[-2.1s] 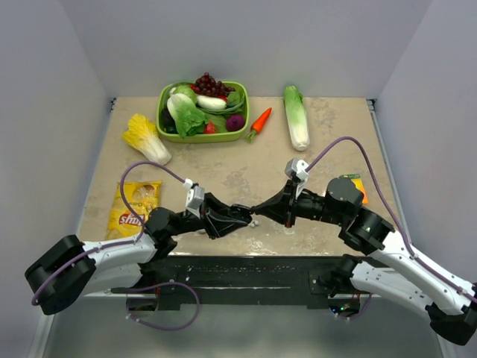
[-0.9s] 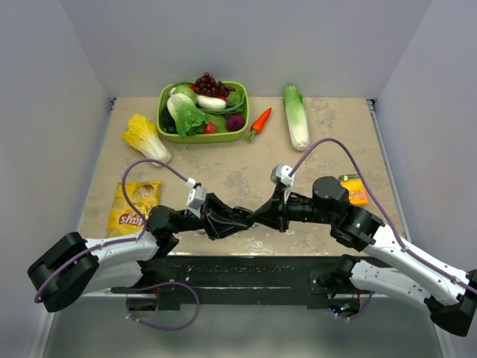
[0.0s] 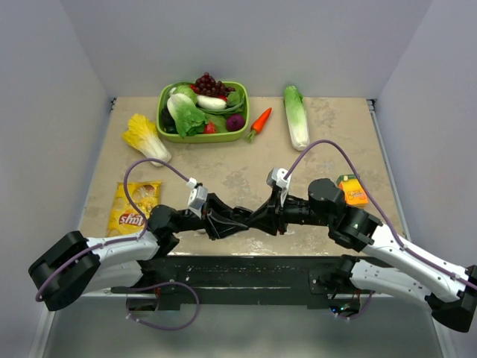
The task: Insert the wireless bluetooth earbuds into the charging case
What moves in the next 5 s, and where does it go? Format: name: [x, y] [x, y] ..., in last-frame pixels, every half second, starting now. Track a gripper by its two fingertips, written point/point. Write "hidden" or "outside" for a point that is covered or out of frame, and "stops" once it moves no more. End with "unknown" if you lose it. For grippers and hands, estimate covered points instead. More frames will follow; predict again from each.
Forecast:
black charging case: [241, 214] [244, 213] [243, 213] [244, 211] [245, 206] [242, 177] [234, 176] stops
robot's left gripper: [249, 219]/[249, 226] [249, 217]/[249, 224] [248, 216]/[248, 224] [249, 214]/[249, 222] [250, 209]/[251, 217] [246, 175]/[251, 176] [236, 176]/[242, 176] [217, 171]/[236, 169] [191, 189]/[210, 185] [197, 209]/[197, 209] [191, 224]/[191, 224]
robot's right gripper: [248, 223]/[250, 217] [262, 196]/[267, 188] [252, 193]/[254, 192] [248, 200]/[250, 199] [255, 198]/[261, 193] [269, 196]/[279, 193] [265, 195]/[274, 192] [264, 196]/[274, 193] [263, 198]/[273, 195] [257, 203]/[266, 199] [256, 203]/[265, 199]

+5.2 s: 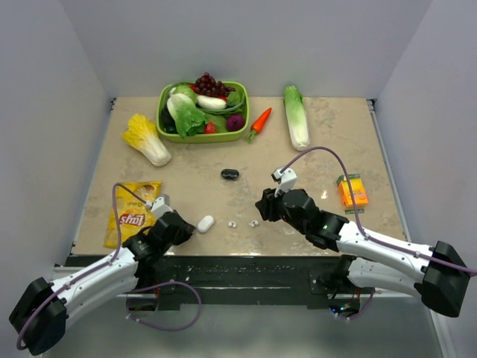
robot's left gripper: [193, 228]/[193, 228] [201, 228]/[201, 228] [205, 227]/[205, 227] [213, 232]/[213, 232] [214, 232]/[214, 232] [203, 214]/[227, 219] [197, 211]/[220, 220] [204, 215]/[224, 226] stops

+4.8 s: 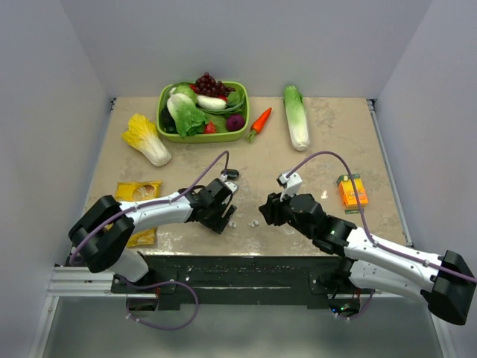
white charging case: hidden hidden [234, 198] [244, 203] stops
robot's left gripper: [205, 218]/[221, 228] [207, 208]/[224, 218] [224, 188]/[239, 200] [243, 193]/[253, 212] stops
robot's right gripper: [260, 207]/[268, 203] [260, 206]/[269, 202] [259, 190]/[273, 183] [248, 200]/[263, 190] [242, 205]/[256, 194] [243, 203]/[257, 193] [245, 200]/[260, 191] [252, 194]/[268, 185] [244, 198]/[256, 190] [245, 200]/[254, 195] [246, 199]/[252, 195]

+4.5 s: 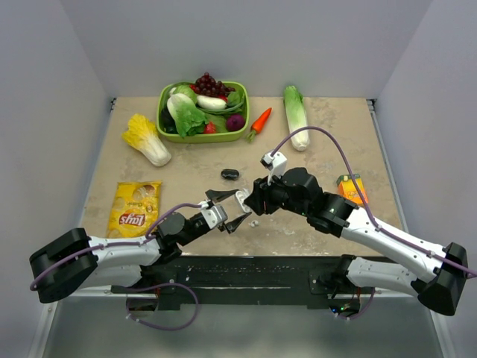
white charging case: [244, 201] [244, 200] [246, 198] [250, 193] [250, 203] [248, 216] [250, 216] [251, 216] [251, 216] [250, 216] [244, 216]
robot's left gripper: [240, 191]/[251, 211] [240, 191]/[251, 211] [240, 190]/[252, 210] [241, 187]/[257, 212] [253, 205]/[258, 229] [255, 209]/[254, 231] [256, 211]/[255, 229] [256, 212]/[255, 225] [256, 213]/[255, 226] [256, 215]/[255, 224] [252, 218]/[252, 226]
robot's right gripper: [245, 200]/[254, 195] [246, 199]/[252, 195] [251, 196]/[251, 195] [257, 188]/[257, 188] [255, 196]/[255, 196] [253, 209]/[253, 208] [255, 207]/[255, 207] [255, 207]/[255, 206] [254, 207]/[255, 207] [254, 208]/[254, 207] [250, 211]/[257, 198]

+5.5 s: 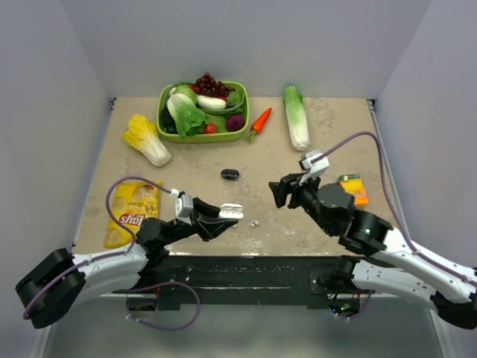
white charging case: [231, 212] [216, 199] [213, 198] [213, 198] [214, 198] [215, 198] [215, 199] [215, 199] [216, 199] [216, 198] [220, 194]
white earbud: [232, 225] [232, 225] [232, 225] [232, 225] [231, 225] [231, 225] [229, 225] [229, 225] [234, 219] [240, 212] [258, 195]
robot's left gripper: [235, 212]/[237, 219] [221, 199]/[224, 206] [218, 198]/[222, 204] [218, 198]/[221, 204] [219, 198]/[222, 205] [220, 198]/[223, 205] [220, 199]/[223, 205] [220, 199]/[223, 205] [220, 199]/[223, 205] [220, 199]/[224, 205] [220, 194]/[225, 199]
robot's right gripper: [268, 183]/[286, 175] [253, 219]/[257, 217] [235, 227]/[241, 223] [233, 221]/[239, 217] [233, 222]/[239, 217] [231, 223]/[237, 219] [229, 224]/[235, 220] [230, 224]/[230, 223] [235, 221]/[235, 221] [243, 210]/[243, 210] [268, 185]/[268, 185]

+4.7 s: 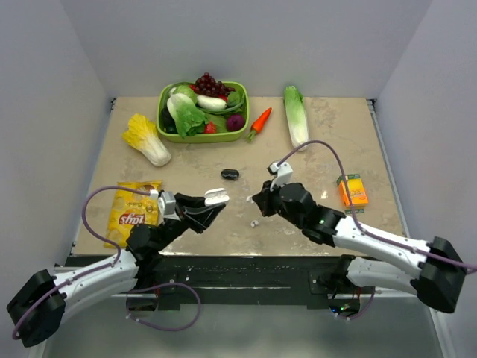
white charging case: [217, 197] [223, 192] [234, 195] [243, 198] [245, 196] [247, 194] [247, 187] [247, 181] [246, 179] stops
white earbud: [250, 199] [265, 192] [256, 199] [249, 205] [251, 200] [253, 194] [255, 187] [256, 181] [255, 180] stops
robot's left gripper: [220, 197]/[224, 203] [226, 193]/[230, 198] [241, 194]/[244, 200] [247, 199]/[249, 206] [249, 199]/[251, 207] [252, 193]/[254, 201] [252, 186]/[253, 194] [251, 182]/[253, 190] [251, 180]/[253, 187] [250, 178]/[253, 186] [250, 176]/[253, 183]
robot's right gripper: [254, 196]/[254, 196] [271, 187]/[271, 187] [260, 197]/[260, 197] [252, 201]/[252, 201] [256, 195]/[256, 195] [256, 189]/[256, 189] [258, 182]/[258, 182] [260, 178]/[260, 178] [258, 177]/[258, 177] [258, 175]/[258, 175] [259, 173]/[259, 173]

